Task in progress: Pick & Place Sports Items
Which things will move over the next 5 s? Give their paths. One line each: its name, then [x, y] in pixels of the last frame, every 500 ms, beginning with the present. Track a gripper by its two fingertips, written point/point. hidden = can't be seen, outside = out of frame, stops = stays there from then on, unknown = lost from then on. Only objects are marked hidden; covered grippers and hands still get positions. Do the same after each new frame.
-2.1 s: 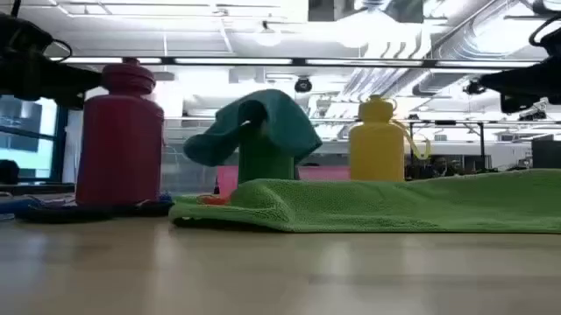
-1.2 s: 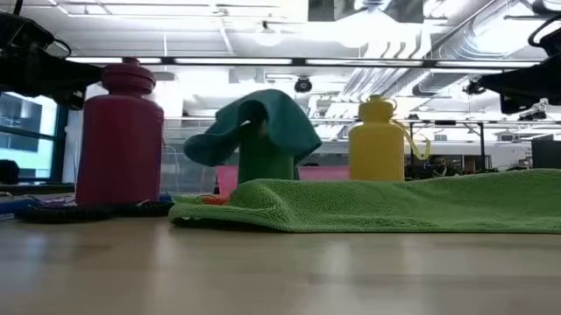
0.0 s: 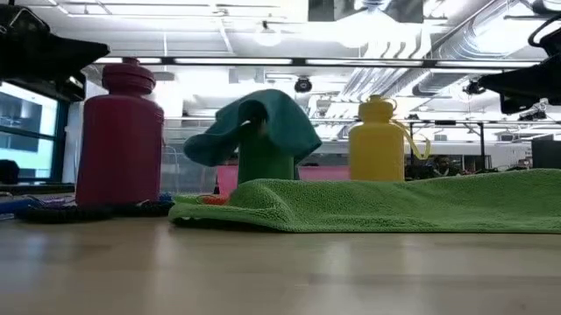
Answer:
teal cloth: [255, 128] [255, 128] [255, 128] [255, 128] [255, 128] [256, 128] [256, 128] [258, 124] [261, 118] [266, 106] [275, 86]
left gripper: [109, 48]/[107, 52] [122, 63]/[118, 70] [149, 74]/[146, 86] [190, 85]/[188, 94] [223, 100]/[217, 104] [235, 108]/[229, 111] [232, 111]/[229, 114] [233, 103]/[230, 105] [235, 86]/[232, 89] [241, 67]/[239, 70] [255, 47]/[253, 50]

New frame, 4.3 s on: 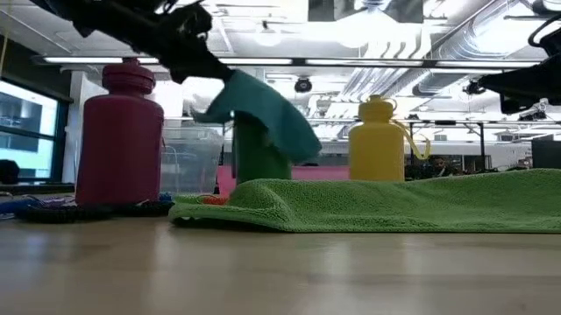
teal cloth: [262, 114] [271, 94] [281, 74] [290, 54] [316, 101] [312, 136] [302, 152] [305, 159] [312, 172] [313, 176] [314, 178]
left gripper: [236, 75]/[233, 79] [250, 55]/[247, 58] [264, 34]/[261, 37] [278, 14]/[275, 17] [314, 60]/[311, 63] [303, 102]/[301, 104] [293, 120]/[290, 121] [292, 125]/[288, 126] [302, 129]/[270, 132] [303, 110]/[271, 113] [308, 80]/[289, 84]

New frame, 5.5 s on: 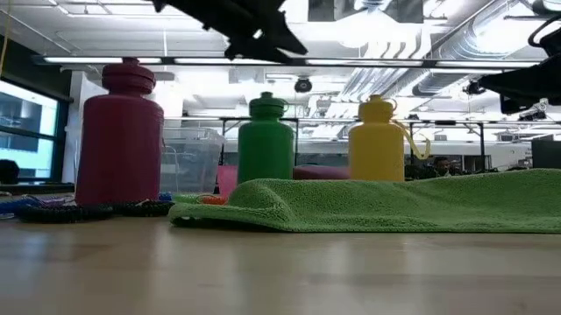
left gripper: [307, 52]/[292, 62] [316, 25]/[306, 44] [266, 10]/[270, 37] [181, 13]/[215, 0] [175, 30]/[196, 32] [127, 68]/[169, 88] [134, 101]/[179, 115] [129, 142]/[173, 149] [127, 181]/[168, 180] [130, 207]/[167, 203] [157, 214]/[183, 209]

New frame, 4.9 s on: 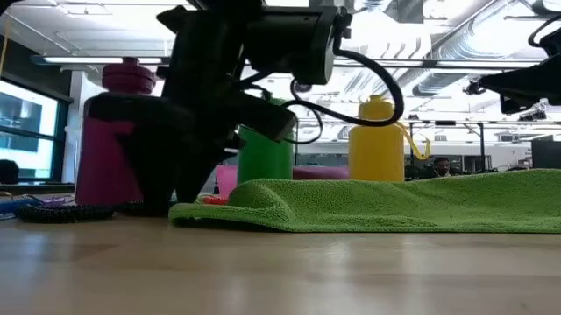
black coil wristband: [149, 209] [145, 208] [141, 207] [167, 159] [204, 103] [250, 67] [250, 61] hidden hidden hidden hidden
left gripper: [157, 214]/[184, 208] [159, 214]/[177, 210] [160, 214]/[169, 211] [189, 165]/[198, 162] [229, 108]/[238, 104] [271, 68]/[279, 63] [265, 65]/[273, 58] outside outside outside outside

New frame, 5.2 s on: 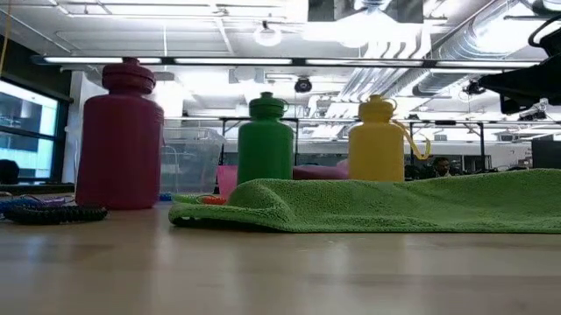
magenta water bottle: [122, 140] [122, 140] [122, 140] [122, 140] [122, 140] [122, 140] [122, 140] [122, 140] [122, 140] [121, 139] [137, 109]
left gripper: outside outside outside [0, 57]/[26, 70] [32, 55]/[60, 74] [79, 79]/[88, 82] [128, 82]/[125, 90] [154, 85]/[156, 100] [142, 87]/[143, 95] [142, 90]/[142, 94] [149, 62]/[147, 66]

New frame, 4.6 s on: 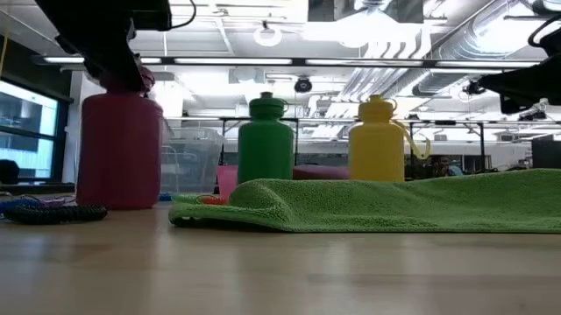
magenta water bottle: [121, 139] [141, 102] [161, 64] [207, 49] [190, 68] [158, 95] [130, 123] [122, 147] [123, 156] stops
left gripper: [142, 90]/[142, 94] [151, 55]/[148, 59] [160, 19]/[153, 25] [206, 11]/[197, 14] [195, 36]/[181, 37] [170, 68]/[150, 69] [147, 100]/[124, 99] [141, 123]/[118, 121] [142, 132]/[118, 130] [144, 132]/[117, 130] [149, 121]/[120, 118]

